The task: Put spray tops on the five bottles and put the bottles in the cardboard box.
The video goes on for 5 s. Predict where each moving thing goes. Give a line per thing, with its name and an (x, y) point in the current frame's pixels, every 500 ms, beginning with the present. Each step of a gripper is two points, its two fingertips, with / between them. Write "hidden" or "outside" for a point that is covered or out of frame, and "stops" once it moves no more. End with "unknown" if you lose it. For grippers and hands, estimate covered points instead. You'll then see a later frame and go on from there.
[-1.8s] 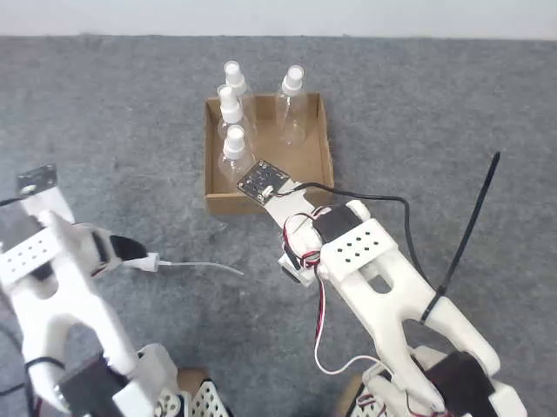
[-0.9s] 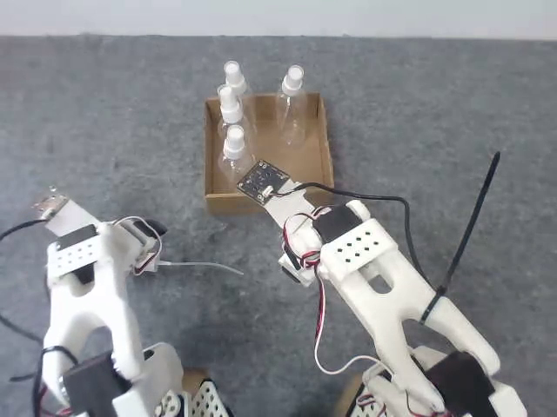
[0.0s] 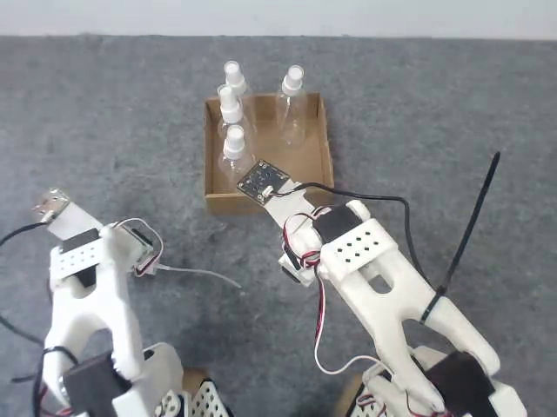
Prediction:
white spray top with tube: (162, 267) (163, 267) (164, 267) (161, 274) (156, 277) (150, 279) (147, 281) (142, 269) (134, 238) (125, 209) (116, 195)
left gripper: (147, 249)/(133, 270) (148, 250)/(136, 269) (149, 250)/(138, 268) (158, 247)/(144, 268) (151, 250)/(137, 272) (143, 254)/(128, 276) (136, 259)/(123, 276) (126, 244)/(117, 261) (116, 207)/(108, 229) (102, 179)/(97, 203) (82, 168)/(79, 193)

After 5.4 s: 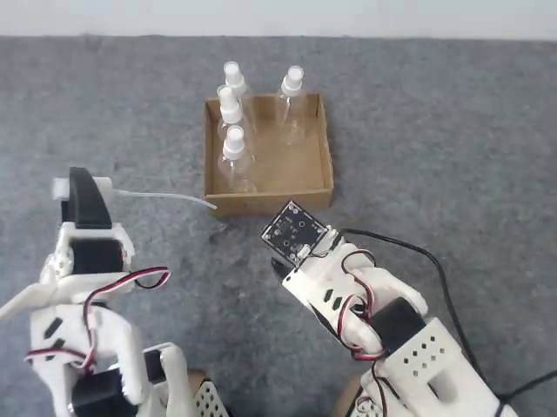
white spray top with tube: (114, 192) (148, 191) (165, 194) (177, 200) (203, 212) (229, 225) (241, 235) (259, 246) (266, 248) (270, 246) (272, 243)
clear plastic bottle: hidden (289, 258) (289, 258) (289, 258) (288, 258) (280, 264) (278, 265) (283, 264) (285, 263) (287, 260) (289, 257)
left gripper: (77, 168)/(74, 193) (114, 163)/(110, 189) (132, 164)/(126, 190) (148, 169)/(141, 194) (181, 179)/(172, 200) (215, 190)/(203, 211) (230, 198)/(218, 218) (252, 216)/(237, 230) (262, 222)/(242, 232) (273, 229)/(243, 229) (271, 227)/(234, 224)
right gripper: (272, 259)/(298, 234) (266, 262)/(292, 236) (265, 262)/(291, 236) (265, 262)/(291, 236) (265, 262)/(290, 236) (257, 271)/(281, 243) (255, 274)/(278, 245) (258, 271)/(283, 243) (261, 269)/(285, 242) (263, 266)/(288, 239) (264, 261)/(290, 236)

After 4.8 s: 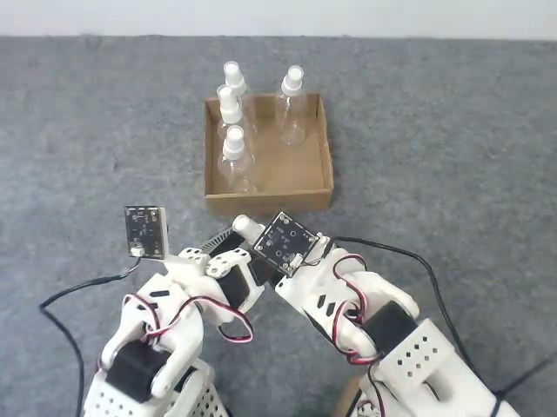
white spray top with tube: (272, 245) (272, 240) (272, 236) (272, 233) (275, 238) (277, 243) (281, 244) (286, 236) (293, 223) (289, 202) (282, 150)
clear plastic bottle: (288, 259) (289, 255) (291, 251) (291, 248) (290, 248) (290, 247) (291, 244) (297, 238) (302, 224) (298, 204) (290, 162)
left gripper: (280, 235)/(244, 228) (258, 215)/(219, 219) (235, 195)/(195, 210) (219, 180)/(177, 203) (232, 186)/(189, 207) (244, 193)/(200, 211) (219, 187)/(178, 210) (146, 165)/(115, 204) (119, 156)/(92, 198) stops
right gripper: (264, 263)/(290, 237) (264, 259)/(291, 233) (264, 255)/(292, 230) (264, 252)/(292, 226) (263, 254)/(293, 225) (262, 257)/(293, 224) (264, 256)/(296, 222) (270, 248)/(302, 215) (274, 234)/(308, 200) (267, 214)/(304, 176) (267, 165)/(305, 134)

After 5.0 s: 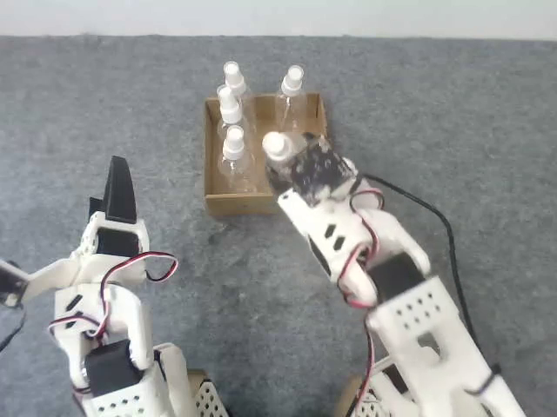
white spray top with tube: (282, 150) (280, 137) (284, 143) (298, 147) (301, 148) (307, 151) stops
clear plastic bottle: (290, 162) (285, 155) (287, 162) (297, 166) (299, 166) (304, 168) stops
right gripper: (267, 165)/(305, 134) (265, 151)/(301, 132) (268, 158)/(304, 141) (278, 162)/(314, 152) (281, 161)/(319, 152) (284, 161)/(326, 154) (287, 164)/(328, 157) (286, 173)/(328, 164) (284, 182)/(326, 171) (288, 189)/(329, 177) (296, 200)/(337, 186)

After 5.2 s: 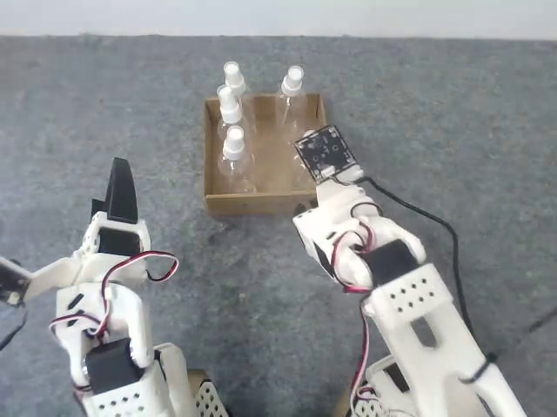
left gripper: (121, 158)/(95, 200) (121, 173)/(101, 203) (122, 190)/(109, 208) (122, 207)/(117, 212) (164, 216)/(158, 220) (170, 229)/(164, 232) (173, 242)/(166, 244) (179, 259)/(171, 261) (182, 266)/(173, 268) stops
right gripper: (299, 204)/(339, 189) (328, 207)/(361, 197) (357, 209)/(380, 204) (386, 210)/(399, 210) (392, 245)/(405, 247) (388, 277)/(401, 278) (387, 285)/(400, 286) stops

